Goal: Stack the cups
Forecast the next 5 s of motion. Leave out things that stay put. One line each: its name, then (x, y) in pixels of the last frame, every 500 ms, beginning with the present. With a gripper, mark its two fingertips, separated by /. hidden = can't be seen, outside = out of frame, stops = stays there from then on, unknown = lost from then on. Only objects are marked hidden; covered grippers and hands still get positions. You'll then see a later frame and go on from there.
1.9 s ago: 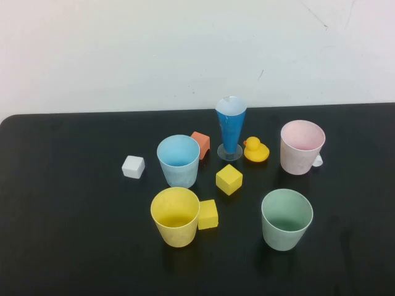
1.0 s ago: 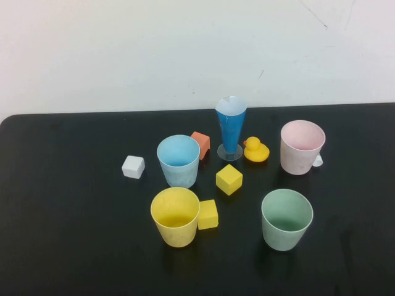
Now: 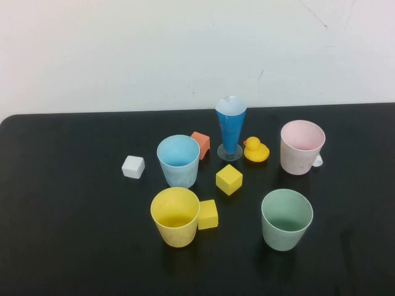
yellow cup: (176, 217) (176, 217) (176, 217) (176, 217) (176, 217) (175, 217) (184, 197) (189, 154) (177, 141) (178, 152) (178, 155)
robot's left gripper: outside outside outside (73, 241)/(73, 241) (114, 173)/(138, 182) (149, 185)/(176, 200) (173, 205)/(175, 206) (173, 114)/(174, 115) (166, 121)/(171, 124) (145, 28)/(148, 30) (43, 30)/(44, 30)
robot's right gripper: outside outside outside outside outside outside outside outside outside outside (353, 190)/(353, 189)

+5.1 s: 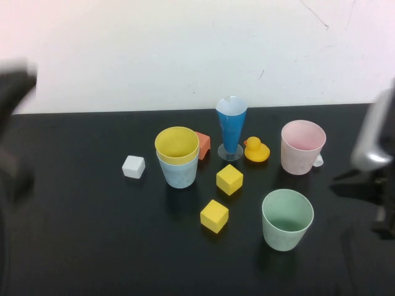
green cup: (286, 220) (286, 220) (287, 216) (293, 184) (300, 153) (302, 144) (290, 118) (231, 51) (188, 125) (173, 141) (176, 147)
pink cup: (302, 147) (302, 147) (302, 147) (301, 148) (301, 149) (301, 151) (286, 123) (226, 57) (186, 131) (175, 148) (177, 154)
robot's left gripper: (37, 81)/(37, 82) (32, 243)/(32, 243) (31, 236)/(31, 236) (30, 234)/(30, 234) (30, 234)/(30, 234) (31, 235)/(31, 235) (32, 238)/(32, 238) (28, 231)/(28, 231) (28, 230)/(28, 230) (28, 230)/(28, 230) (24, 230)/(24, 230)
robot's right gripper: (334, 187)/(335, 184) (293, 204)/(301, 183) (285, 201)/(285, 199) (293, 84)/(294, 82) (306, 113)/(307, 112) (296, 140)/(306, 128) (299, 128)/(302, 126) (201, 46)/(202, 42) (187, 114)/(188, 110) (177, 97)/(182, 84) outside

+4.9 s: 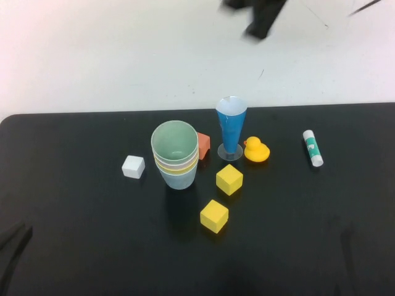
robot's left gripper: (27, 230)/(27, 230) (8, 231)/(9, 231) (25, 252)/(25, 252) (38, 275)/(38, 275) (38, 275)/(38, 275) outside stops
robot's right gripper: (230, 2)/outside outside outside outside outside outside outside outside outside outside outside

